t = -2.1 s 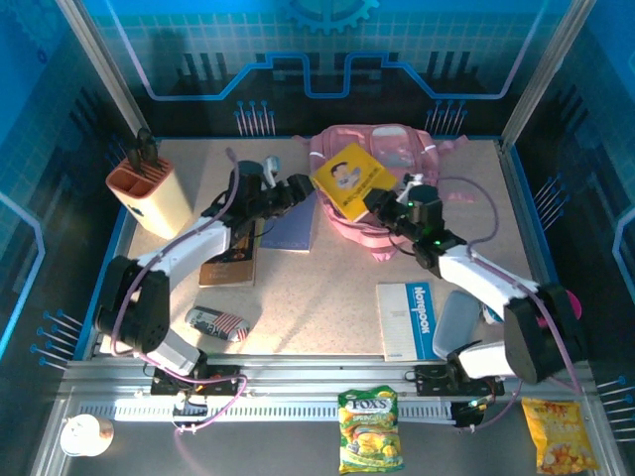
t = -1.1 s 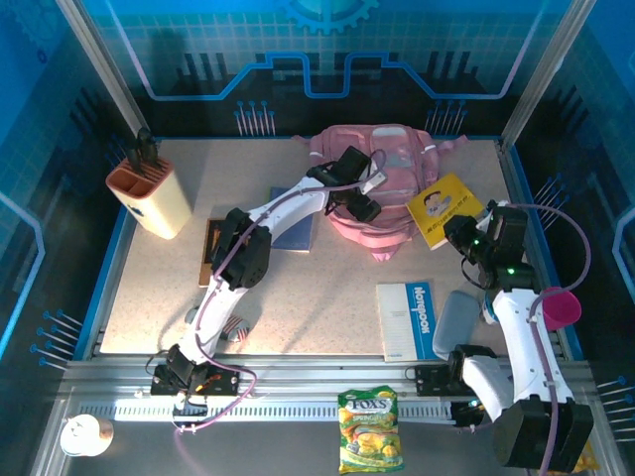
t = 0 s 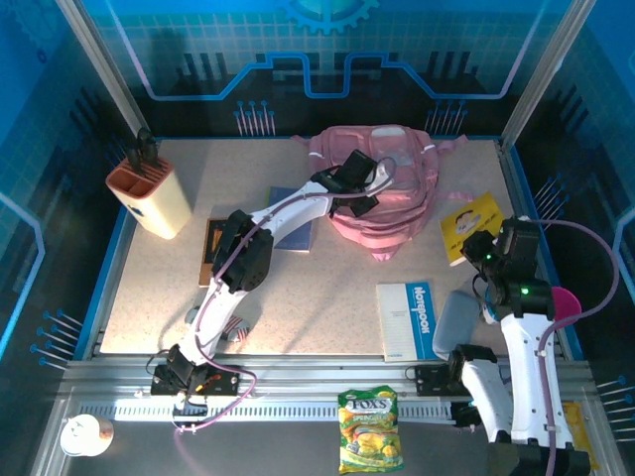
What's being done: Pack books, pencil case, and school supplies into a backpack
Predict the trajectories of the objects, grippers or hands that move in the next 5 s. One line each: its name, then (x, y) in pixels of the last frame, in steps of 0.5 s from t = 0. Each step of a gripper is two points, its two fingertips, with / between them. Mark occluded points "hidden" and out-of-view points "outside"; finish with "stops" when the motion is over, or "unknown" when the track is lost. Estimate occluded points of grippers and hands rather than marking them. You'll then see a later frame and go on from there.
yellow book: (475, 229) (438, 215) (409, 200) (393, 185) (384, 180) (382, 180) (382, 180) hidden hidden hidden hidden
white and blue notebook: (407, 321) (407, 321) (407, 321) (407, 321) (407, 321) (407, 321) (407, 321) (407, 321) (385, 312) (351, 294) (344, 291)
robot's left gripper: (377, 200)/(377, 200) (380, 170)/(381, 170) (382, 168)/(382, 168) (383, 164)/(383, 164) (382, 162)/(382, 162) (379, 161)/(380, 161) (368, 181)/(386, 184) (309, 204)/(334, 200) (283, 212)/(310, 205) (275, 225)/(301, 214) (306, 265)/(328, 253)
robot's right gripper: (478, 237)/(481, 241) (456, 226)/(458, 229) (413, 206)/(414, 210) (396, 182)/(397, 185) (384, 174)/(388, 188) (388, 202)/(397, 221) (403, 231)/(421, 248) (376, 291)/(402, 299) (348, 292)/(372, 295) (321, 262)/(340, 265) (349, 272)/(367, 275)

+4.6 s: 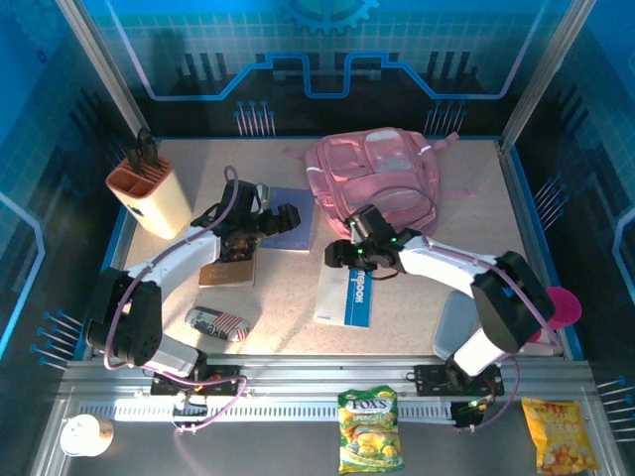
white and blue notebook: (344, 291) (344, 291) (340, 290) (338, 290) (339, 288) (340, 287) (317, 257) (299, 210) (301, 189) (330, 188) (377, 190)
robot's left gripper: (279, 231)/(303, 219) (312, 273)/(332, 263) (320, 283)/(331, 277) (320, 284)/(334, 277) (331, 278)/(339, 273) (332, 281)/(336, 278) (308, 251)/(309, 251) (292, 202)/(292, 202) (298, 192)/(298, 192) (300, 192)/(300, 192) (306, 206)/(315, 195)
robot's right gripper: (330, 255)/(348, 258) (349, 274)/(366, 277) (344, 275)/(359, 279) (343, 275)/(358, 279) (345, 275)/(358, 278) (345, 274)/(357, 278) (350, 257)/(365, 263) (338, 218)/(348, 236) (327, 193)/(327, 210) (330, 196)/(330, 201) (362, 194)/(362, 195)

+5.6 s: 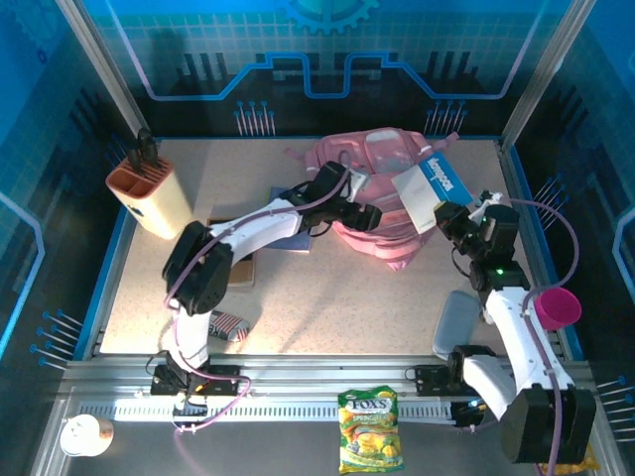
white and blue notebook: (433, 192) (441, 205) (450, 217) (450, 223) (437, 219) (424, 216) (412, 209) (399, 195) (390, 186) (390, 187) hidden
robot's left gripper: (361, 210)/(384, 219) (376, 207)/(390, 222) (380, 211)/(389, 221) (385, 214)/(387, 216) (384, 199)/(384, 199) (388, 175)/(388, 175) (388, 174)/(389, 175) (388, 173)/(388, 173) (385, 168)/(385, 168) (383, 169)/(383, 169) (378, 192)/(385, 194)
robot's right gripper: (443, 204)/(443, 204) (459, 223)/(460, 224) (459, 229)/(460, 230) (470, 237)/(471, 238) (481, 248)/(482, 249) (455, 234)/(456, 235) (424, 221)/(424, 222) (407, 204)/(407, 206) (393, 183)/(396, 195) (399, 204)/(405, 223) (434, 232)/(450, 252)

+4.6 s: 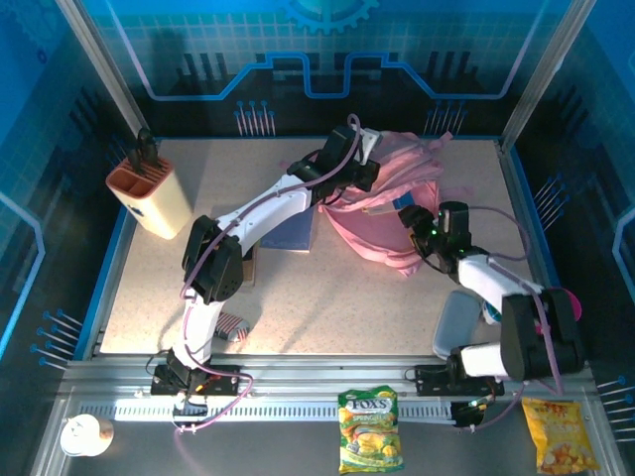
purple notebook with green spine: (288, 219) (288, 219) (288, 219) (288, 219) (291, 237) (296, 254) (299, 263) (298, 263) (298, 263) (300, 263) (304, 262)
robot's left gripper: (383, 171)/(383, 171) (369, 200)/(380, 203) (298, 209)/(322, 205) (294, 222)/(321, 217) (295, 238)/(323, 230) (307, 277)/(333, 266) (276, 243)/(304, 231) (274, 251)/(297, 243) (277, 260)/(293, 254) (281, 263)/(294, 257) (285, 263)/(296, 257)
robot's right gripper: (406, 212)/(413, 230) (439, 229)/(458, 250) (415, 220)/(447, 238) (395, 212)/(428, 226) (384, 210)/(417, 223) (364, 215)/(395, 225) (318, 237)/(351, 238) (316, 253)/(332, 254) (323, 259)/(333, 260) stops

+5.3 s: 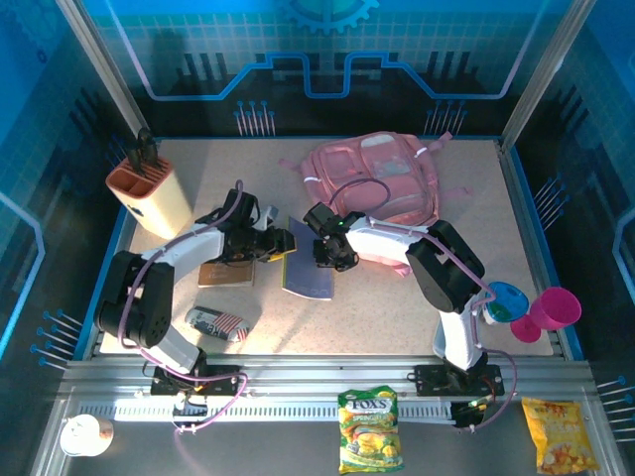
purple notebook with green spine: (309, 259) (304, 256) (292, 235) (290, 200) (301, 185) (305, 182) (320, 183) (383, 183) (436, 200) (450, 211) (462, 212)
robot's left gripper: (295, 254)/(303, 249) (296, 259)/(299, 257) (283, 237)/(283, 236) (283, 204)/(284, 203) (299, 195)/(299, 194) (300, 193)/(300, 192) (298, 205)/(301, 193) (311, 205)/(333, 196) (358, 214)/(383, 226) (379, 213)/(395, 230) (382, 221)/(389, 228)
robot's right gripper: (326, 259)/(333, 259) (326, 259)/(333, 259) (326, 232)/(345, 235) (332, 214)/(347, 229) (330, 199)/(334, 219) (326, 196)/(326, 209) (336, 200)/(336, 200) (397, 197)/(397, 198) (447, 218)/(448, 219) (458, 223)/(458, 224) (462, 227)/(463, 228)

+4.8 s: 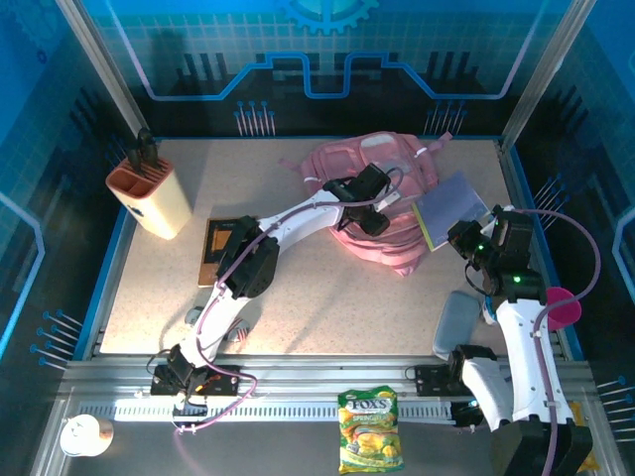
purple notebook with green spine: (451, 211) (477, 213) (451, 209) (425, 204) (400, 197) (382, 189) hidden hidden hidden hidden hidden
robot's left gripper: (378, 216)/(390, 229) (385, 214)/(387, 215) (380, 189)/(381, 189) (383, 179)/(384, 180) (383, 178)/(383, 178) (380, 175)/(381, 175) (377, 175)/(378, 175) (377, 185)/(378, 186) (362, 202)/(381, 208) (268, 228)/(299, 223) (247, 257)/(277, 246)
robot's right gripper: (458, 226)/(459, 227) (480, 229)/(481, 230) (479, 232)/(480, 233) (442, 228)/(442, 229) (409, 216)/(409, 217) (391, 203)/(392, 204) (388, 201)/(392, 218) (416, 219)/(426, 239) (428, 218)/(450, 235) (408, 215)/(435, 231) (403, 215)/(429, 231)

